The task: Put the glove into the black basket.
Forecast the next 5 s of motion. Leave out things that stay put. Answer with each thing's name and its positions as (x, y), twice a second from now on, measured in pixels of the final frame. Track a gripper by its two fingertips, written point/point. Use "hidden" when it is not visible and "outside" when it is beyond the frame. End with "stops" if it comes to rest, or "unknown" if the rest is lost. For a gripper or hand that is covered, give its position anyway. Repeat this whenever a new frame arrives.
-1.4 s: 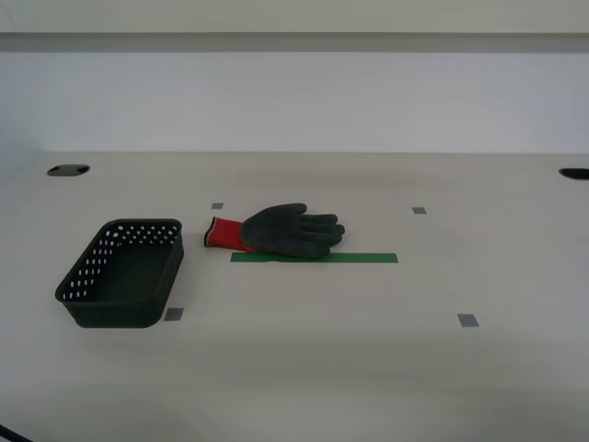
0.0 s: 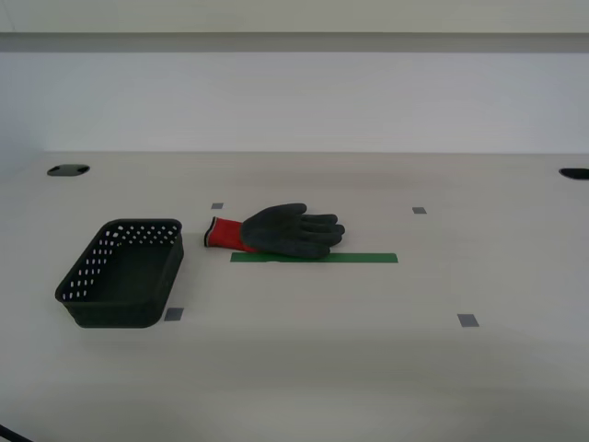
black glove with red cuff: (278, 232) (278, 232) (278, 232) (278, 232) (278, 232) (278, 232) (278, 232) (278, 232) (278, 232) (276, 238) (301, 186)
robot's left gripper: outside outside outside (163, 72)/(163, 72) (221, 114)/(221, 114) (257, 181)/(257, 181) (280, 219)/(280, 219) (277, 198)/(297, 204) (275, 229)/(297, 236) (282, 249)/(293, 254) (300, 199)/(301, 199)

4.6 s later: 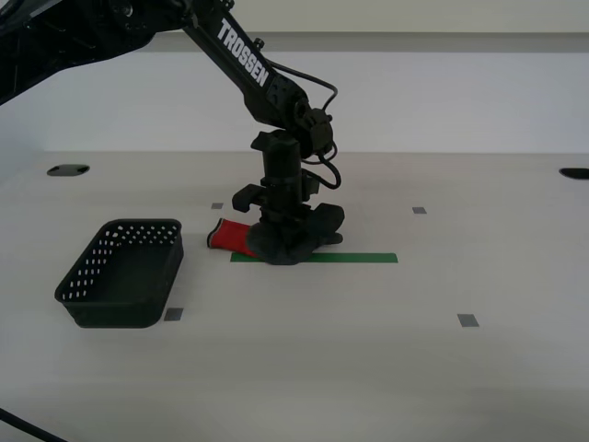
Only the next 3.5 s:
black glove with red cuff: (276, 239) (306, 174) (244, 108) (181, 62) (129, 105) (109, 204) (113, 238) (116, 259)
robot's left gripper: (288, 254)/(288, 254) (303, 173)/(303, 173) (248, 86)/(249, 86) (175, 42)/(175, 42) (117, 83)/(117, 83) (99, 195)/(99, 196) (85, 196)/(106, 197) (94, 197)/(96, 197)

